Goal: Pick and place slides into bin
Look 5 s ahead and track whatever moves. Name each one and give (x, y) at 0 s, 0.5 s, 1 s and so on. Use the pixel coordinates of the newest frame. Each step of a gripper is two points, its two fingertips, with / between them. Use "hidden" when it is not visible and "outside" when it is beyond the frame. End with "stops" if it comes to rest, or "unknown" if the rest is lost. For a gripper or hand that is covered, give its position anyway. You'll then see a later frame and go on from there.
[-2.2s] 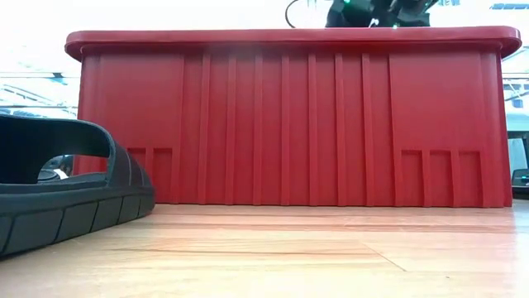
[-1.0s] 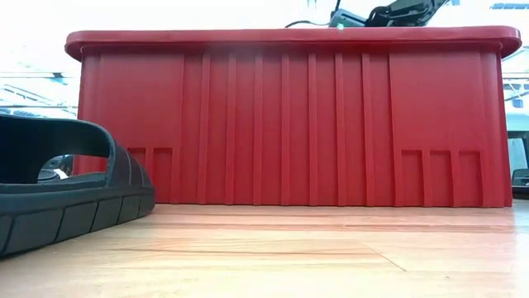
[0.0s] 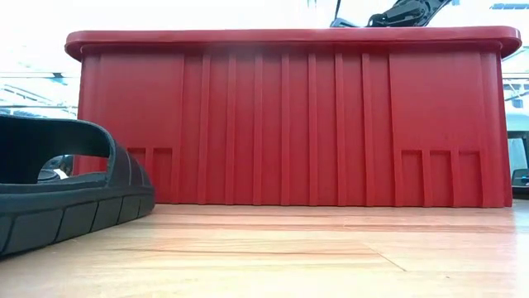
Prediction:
right gripper: (364, 147)/(374, 147) (359, 140)/(379, 142) (354, 133)/(385, 136) (349, 113)/(386, 118) (334, 77)/(378, 82) (296, 31)/(346, 37) (314, 2)/(331, 24) outside outside outside outside

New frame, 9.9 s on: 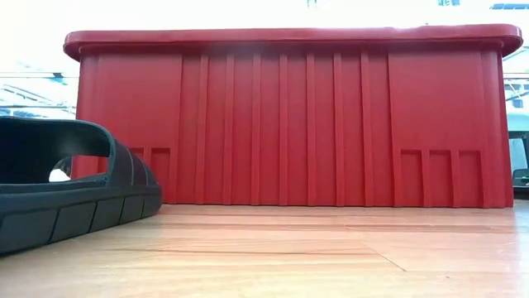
black slide sandal: hidden hidden (236, 18) (248, 46) hidden hidden hidden hidden hidden hidden hidden
left gripper: outside outside outside (244, 44)/(253, 45) (246, 70)/(256, 72) outside outside outside outside outside outside

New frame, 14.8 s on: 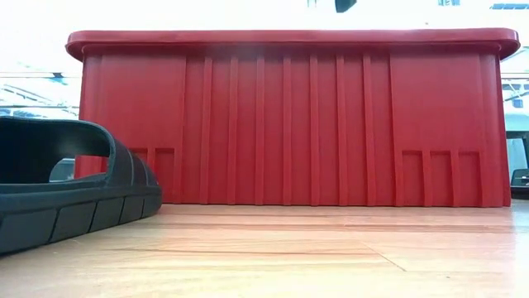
black slide sandal: (68, 185) (68, 185) (68, 185) (68, 185) (68, 185) (69, 184) (75, 180) (91, 148) (116, 68) (136, 3) hidden
left gripper: outside outside outside outside (40, 40)/(93, 39) (18, 124)/(73, 109) (76, 168)/(106, 159) (101, 171)/(118, 169) outside outside outside

